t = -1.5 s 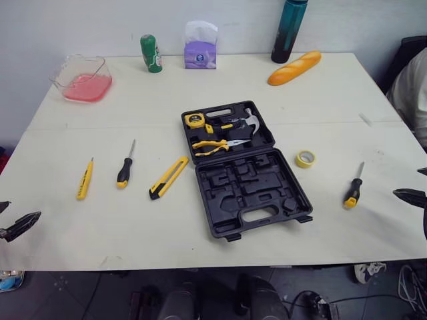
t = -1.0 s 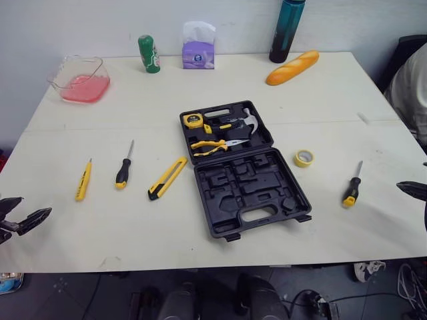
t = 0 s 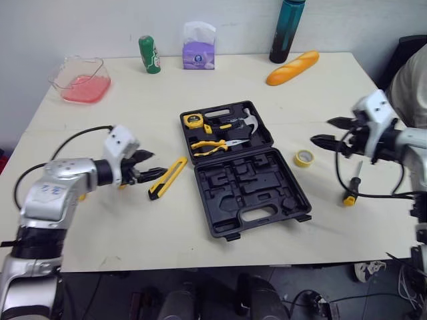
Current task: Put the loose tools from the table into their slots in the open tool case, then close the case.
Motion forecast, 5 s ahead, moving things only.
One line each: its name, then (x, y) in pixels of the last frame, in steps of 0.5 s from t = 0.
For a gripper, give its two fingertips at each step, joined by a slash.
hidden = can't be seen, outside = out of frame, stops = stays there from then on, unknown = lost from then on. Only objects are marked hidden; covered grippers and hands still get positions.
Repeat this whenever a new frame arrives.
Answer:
black tool case: (242, 169) (240, 172) (238, 174) (240, 178) (243, 182) (246, 186) stops
black and yellow screwdriver: (127, 166) (127, 166) (127, 166) (128, 165) (130, 165) (132, 164) (133, 164) (143, 164) (169, 165) (195, 166) (214, 171)
yellow voltage tester pen: (85, 180) (85, 180) (85, 180) (88, 179) (91, 177) (93, 176) (94, 175) (94, 175) hidden hidden hidden
left gripper: (155, 154)/(168, 170) (170, 160)/(178, 170) (186, 166)/(187, 169) (156, 175)/(160, 180) (114, 186)/(124, 194) (73, 197)/(87, 207) (58, 183)/(81, 190) (74, 171)/(98, 176) (126, 171)/(140, 177) (179, 171)/(181, 178) (207, 171)/(205, 181)
right gripper: (326, 121)/(310, 139) (302, 137)/(293, 147) (278, 152)/(276, 156) (305, 162)/(299, 168) (344, 170)/(331, 180) (384, 178)/(364, 192) (382, 166)/(359, 185) (361, 158)/(339, 181) (328, 163)/(309, 189) (295, 167)/(278, 197) (288, 174)/(271, 204)

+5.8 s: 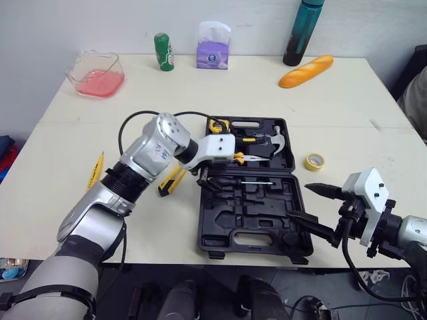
black and yellow screwdriver: hidden hidden hidden hidden (355, 188) (355, 188) (355, 188) (355, 188) (356, 186) (325, 178) (266, 179)
left gripper: (223, 171)/(222, 190) (234, 175)/(234, 177) (240, 181)/(239, 183) (243, 185)/(242, 188) (172, 160)/(183, 179) (1, 219)/(31, 223) (114, 177)/(128, 202) (207, 151)/(208, 189) (246, 146)/(242, 186) (226, 151)/(225, 189) (193, 168)/(196, 202)
right gripper: (304, 185)/(286, 213) (304, 183)/(285, 212) (303, 182)/(284, 210) (302, 186)/(284, 213) (364, 185)/(338, 205) (426, 203)/(414, 220) (386, 196)/(367, 205) (359, 187)/(336, 194) (357, 183)/(339, 190) (325, 180)/(319, 187) (271, 175)/(270, 188)

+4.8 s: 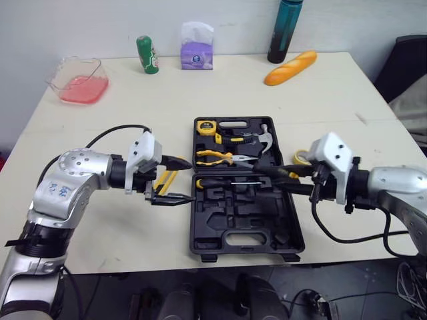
black and yellow screwdriver: (275, 172) (254, 189) (256, 189) (257, 193) stops
yellow voltage tester pen: hidden hidden hidden hidden hidden hidden hidden (87, 180) (83, 182) (80, 184) (99, 182)
left gripper: (193, 165)/(196, 199) (193, 171)/(195, 206) (196, 169)/(197, 204) (204, 169)/(204, 205) (209, 168)/(209, 203) (213, 167)/(214, 201) (141, 171)/(155, 193) (0, 207)/(22, 213) (28, 201)/(48, 204) (55, 195)/(73, 195) (94, 187)/(107, 187)
right gripper: (272, 171)/(272, 182) (268, 183)/(268, 196) (270, 183)/(270, 197) (262, 164)/(256, 196) (257, 175)/(254, 194) (252, 187)/(252, 191) (316, 169)/(312, 178) (426, 179)/(400, 193) (353, 164)/(335, 189) (278, 149)/(270, 186) (238, 145)/(235, 188)

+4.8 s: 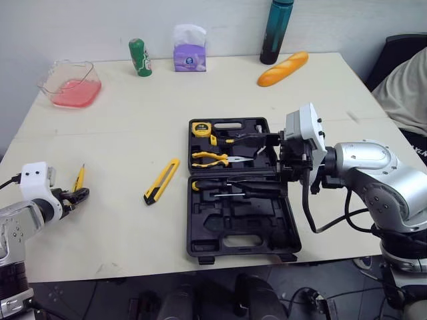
yellow voltage tester pen: (77, 185) (132, 177) (170, 180) (198, 190) (226, 201) (231, 203) (230, 204) (230, 205) (229, 204) stops
left gripper: (72, 192)/(89, 190) (127, 179)/(134, 183) (164, 178)/(166, 186) (189, 186)/(189, 196) (214, 194)/(213, 205) (222, 197)/(221, 206) (226, 198)/(225, 204) (230, 200)/(229, 203) (199, 193)/(204, 198) (159, 183)/(172, 193) (119, 174)/(140, 187)
right gripper: (234, 141)/(231, 183) (245, 153)/(240, 194) (254, 165)/(249, 205) (262, 179)/(258, 216) (271, 193)/(267, 228) (271, 195)/(269, 229) (270, 195)/(268, 228) (268, 195)/(268, 227) (296, 188)/(290, 218) (332, 181)/(317, 207) (367, 173)/(344, 195)

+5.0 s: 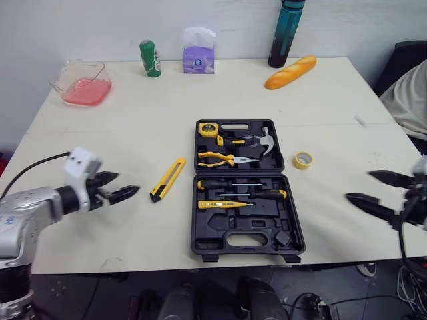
yellow utility knife: (170, 178) (194, 191) (217, 205) (241, 218) (245, 220) stops
left gripper: (119, 174)/(140, 187) (155, 186)/(168, 200) (190, 197)/(196, 213) (225, 209)/(223, 226) (232, 207)/(231, 231) (240, 209)/(240, 228) (239, 224)/(238, 228) (242, 223)/(241, 227) (171, 184)/(178, 204) (178, 157)/(184, 187) (209, 137)/(213, 173)
right gripper: (367, 173)/(344, 195) (345, 185)/(328, 212) (323, 198)/(311, 228) (302, 211)/(294, 244) (303, 212)/(295, 246) (303, 211)/(294, 245) (300, 208)/(292, 242) (301, 209)/(292, 242) (382, 194)/(359, 217) (366, 172)/(348, 194) (320, 148)/(314, 174)

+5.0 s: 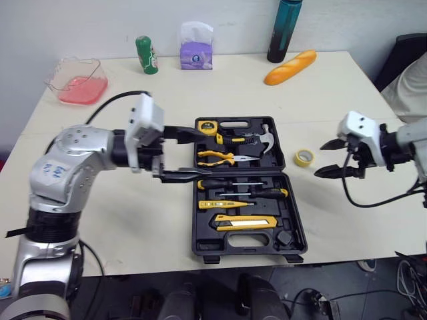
yellow tape roll: (306, 160) (306, 160) (310, 157) (289, 215) (286, 232) (289, 236) (290, 237) (287, 238) (285, 237) (286, 237) (288, 239)
left gripper: (209, 137)/(213, 173) (231, 139)/(232, 177) (233, 137)/(236, 175) (224, 194)/(217, 235) (226, 205)/(217, 247) (230, 201)/(223, 243) (234, 200)/(226, 242) (231, 197)/(224, 239) (223, 187)/(218, 223) (211, 179)/(209, 202) (198, 174)/(197, 179)
right gripper: (320, 148)/(314, 174) (303, 153)/(299, 177) (308, 157)/(305, 168) (289, 216)/(286, 227) (285, 233)/(284, 250) (286, 235)/(290, 258) (281, 227)/(282, 235) (277, 233)/(277, 238) (283, 217)/(283, 220) (287, 195)/(287, 198) (286, 175)/(287, 178)

